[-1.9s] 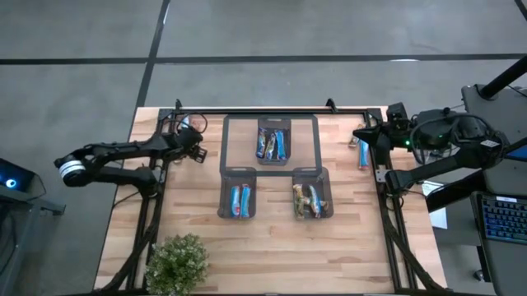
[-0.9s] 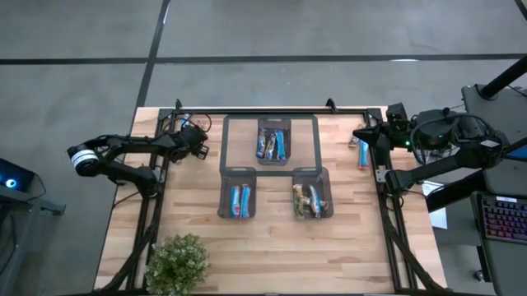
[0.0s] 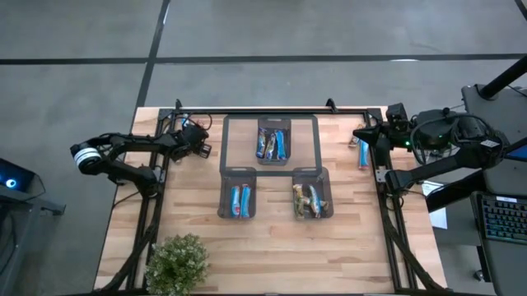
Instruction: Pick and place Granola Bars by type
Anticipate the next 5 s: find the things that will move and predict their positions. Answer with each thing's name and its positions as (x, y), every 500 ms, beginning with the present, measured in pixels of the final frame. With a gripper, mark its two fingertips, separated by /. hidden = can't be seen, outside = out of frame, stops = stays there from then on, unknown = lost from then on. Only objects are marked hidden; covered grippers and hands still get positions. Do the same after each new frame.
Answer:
red and gold granola bar: (195, 132) (196, 132) (196, 132) (196, 132) (198, 132) hidden (211, 132) (224, 139) (232, 164) (236, 178) (239, 184)
robot's left gripper: (190, 143)/(196, 146) (192, 145)/(196, 146) (192, 145)/(195, 146) (192, 145)/(196, 147) (194, 139)/(197, 140) (196, 138)/(199, 139) (204, 137)/(207, 139) (215, 145)/(218, 146) (223, 171)/(226, 172) (233, 191)/(236, 192) (235, 193)/(239, 194)

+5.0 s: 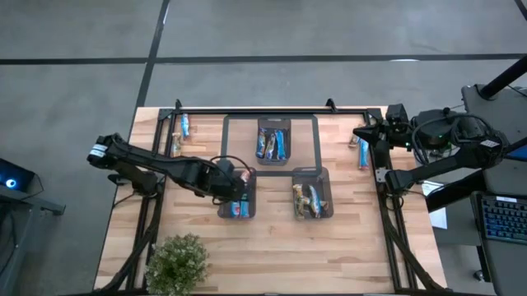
red and gold granola bar: (239, 184) (234, 188) (232, 192) (231, 194) (231, 194) (230, 194) (228, 196) stops
robot's left gripper: (235, 193)/(239, 194) (232, 196)/(236, 196) (232, 201)/(236, 200) (231, 202)/(235, 201) (231, 202)/(235, 201) (230, 202)/(233, 201) (229, 203)/(235, 202) (227, 205)/(236, 204) (228, 205)/(236, 205) (232, 206)/(232, 206) (241, 201)/(241, 201)

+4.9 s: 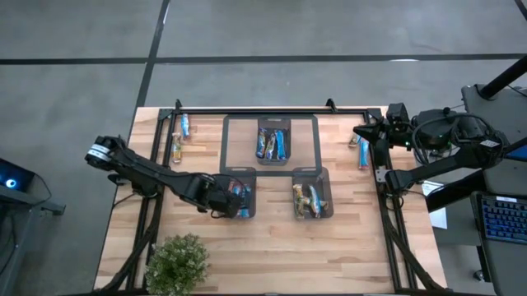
robot's left gripper: (238, 205)/(238, 205) (251, 188)/(251, 188) (246, 181)/(246, 181) (218, 148)/(218, 148) (200, 122)/(200, 122) (197, 117)/(197, 117) stops
robot's right gripper: (353, 129)/(353, 129) (353, 130)/(353, 130) (353, 130)/(353, 130) (353, 128)/(353, 128) (354, 126)/(354, 126) (357, 119)/(357, 119) (359, 103)/(359, 103) (349, 87)/(349, 87) (350, 85)/(350, 85) (349, 86)/(349, 86) (352, 98)/(352, 98)

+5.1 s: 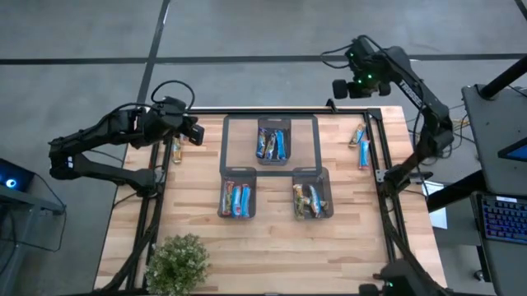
robot's right gripper: (351, 98)/(351, 98) (357, 100)/(358, 100) (359, 109)/(360, 109) (365, 129)/(367, 129) (376, 149)/(378, 149) (374, 141)/(375, 141) (366, 144)/(367, 144) (358, 144)/(359, 144) (351, 144)/(354, 145) (349, 139)/(361, 144) (352, 140)/(365, 144)

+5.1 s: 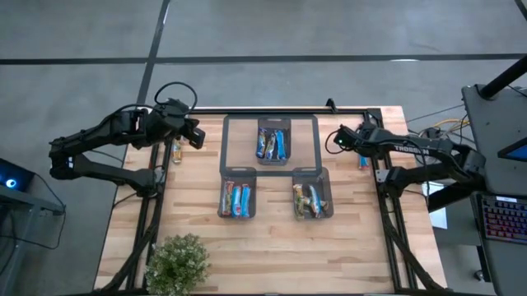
robot's right gripper: (351, 139)/(364, 144) (348, 143)/(360, 147) (343, 144)/(355, 147) (345, 142)/(356, 146) (345, 142)/(354, 145) (346, 143)/(351, 145) (347, 144)/(351, 145) (347, 143)/(350, 144) (347, 141)/(349, 142) (345, 132)/(348, 133) (339, 132)/(341, 133)

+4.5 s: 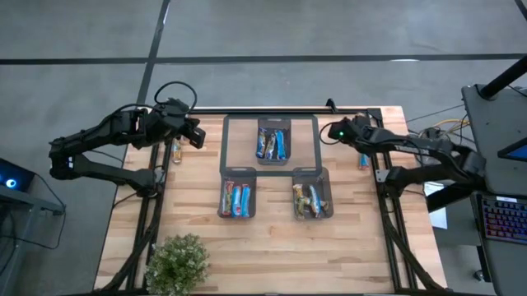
red and gold granola bar: hidden hidden hidden (324, 134) (319, 144) (314, 154) (312, 167) (310, 181) (310, 185) stops
robot's right gripper: (345, 132)/(348, 133) (339, 132)/(341, 133) (329, 143)/(332, 143) (323, 147)/(325, 146) (318, 149)/(320, 149) (318, 167)/(319, 166) (316, 180)/(317, 179) (312, 194)/(314, 193) (309, 200)/(311, 200) stops

